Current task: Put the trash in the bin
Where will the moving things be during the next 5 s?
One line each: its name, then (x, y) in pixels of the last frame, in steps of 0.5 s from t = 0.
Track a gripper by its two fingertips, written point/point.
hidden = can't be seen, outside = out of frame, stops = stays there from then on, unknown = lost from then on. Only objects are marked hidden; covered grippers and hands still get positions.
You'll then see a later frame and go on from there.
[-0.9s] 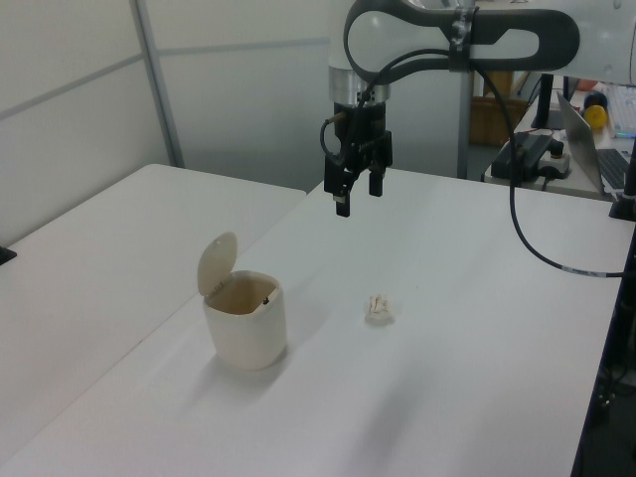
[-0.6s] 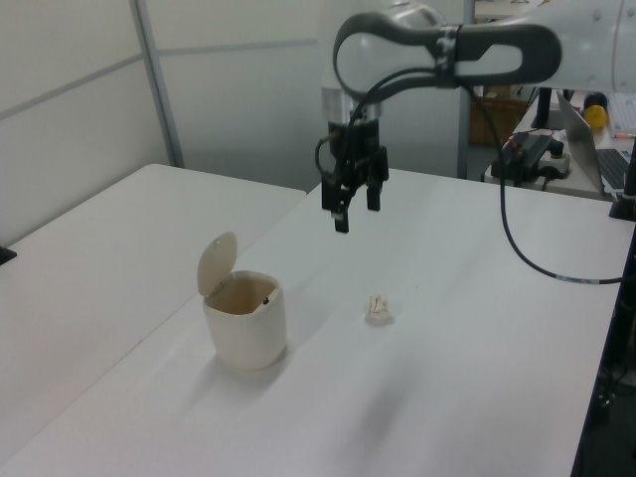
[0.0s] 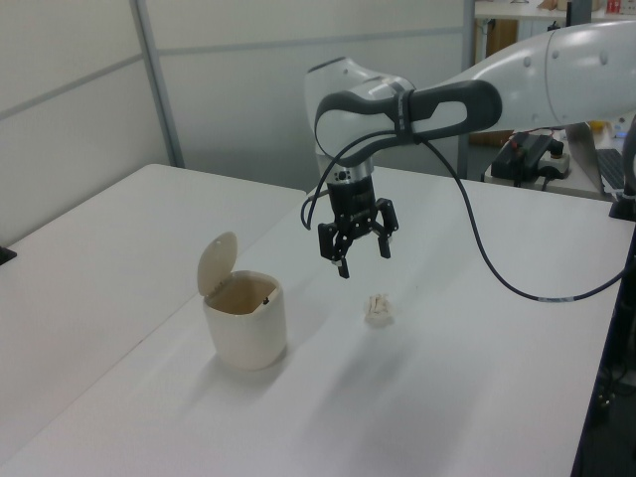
crumpled white paper: (379, 308) (379, 308) (379, 308) (375, 301) (353, 272) (313, 256) (260, 270) hidden hidden hidden hidden
gripper: (385, 258)/(347, 276) (400, 278)/(363, 296) (398, 295)/(363, 312) (392, 305)/(370, 316) (370, 272)/(358, 279) (316, 260)/(306, 267) (259, 266)/(248, 274) (261, 275)/(236, 293) (319, 260)/(293, 283) (372, 210)/(344, 234) (374, 203)/(350, 227)

